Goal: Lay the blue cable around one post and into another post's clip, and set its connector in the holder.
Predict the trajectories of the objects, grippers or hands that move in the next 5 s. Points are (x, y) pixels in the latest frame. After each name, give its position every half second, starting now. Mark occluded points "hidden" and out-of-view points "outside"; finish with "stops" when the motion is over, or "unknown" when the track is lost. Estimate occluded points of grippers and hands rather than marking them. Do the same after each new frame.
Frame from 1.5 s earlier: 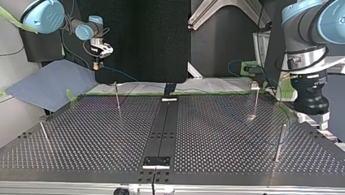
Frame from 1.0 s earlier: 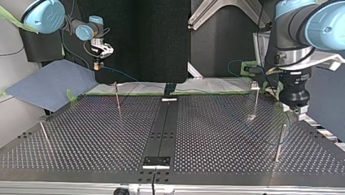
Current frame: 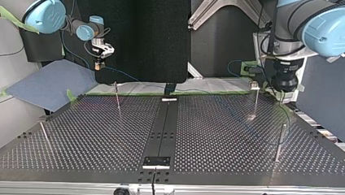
robot's left gripper: (282, 95) (288, 86) (290, 86) (290, 86) (289, 86) (279, 88) (249, 82) (230, 75) (212, 74) (195, 69) (179, 60)

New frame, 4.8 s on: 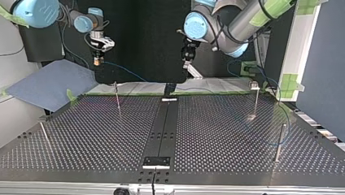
robot's left gripper: (185, 63) (172, 54) (172, 57) (169, 65) (165, 72) (157, 79) (160, 79) (164, 74) (163, 70) (159, 77) (157, 83)

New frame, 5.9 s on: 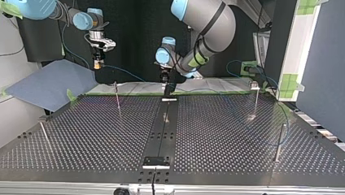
blue cable: (218, 95) (218, 95) (218, 95) (218, 95) (217, 95) (216, 95) (215, 96) (214, 96) (213, 96) (211, 96) (209, 96)
robot's left gripper: (163, 86) (165, 88) (164, 87) (162, 87) (162, 87) (162, 87) (161, 86) (153, 84) (153, 83) (150, 83) (148, 81)
robot's right gripper: (99, 65) (99, 65) (99, 65) (98, 65) (97, 66) (97, 66) (97, 66) (95, 66) (89, 65) (86, 67) (84, 67)

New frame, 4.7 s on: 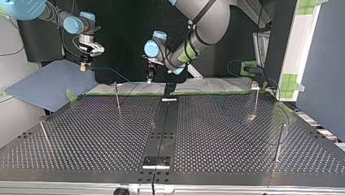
blue cable: (210, 96) (208, 96) (205, 97) (203, 97) stops
robot's left gripper: (149, 82) (147, 81) (140, 80) (137, 78) (136, 77) (137, 79) (137, 80) (139, 82) (137, 83) (138, 83) (138, 85)
robot's right gripper: (85, 67) (81, 68) (76, 69) (71, 69) (70, 70) (70, 71) (70, 73) (68, 75) stops

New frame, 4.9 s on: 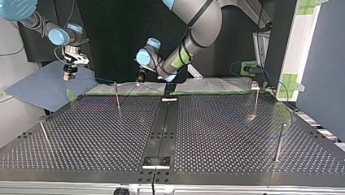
robot's left gripper: (138, 85) (139, 87) (137, 89) (137, 91) (137, 90) (135, 88) (132, 85) (128, 79) stops

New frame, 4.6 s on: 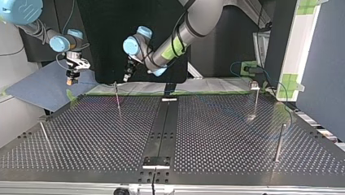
robot's left gripper: (127, 78) (128, 81) (130, 84) (136, 86) (142, 86) (152, 90) (163, 92) (174, 79) (177, 70) (187, 63) (196, 51)

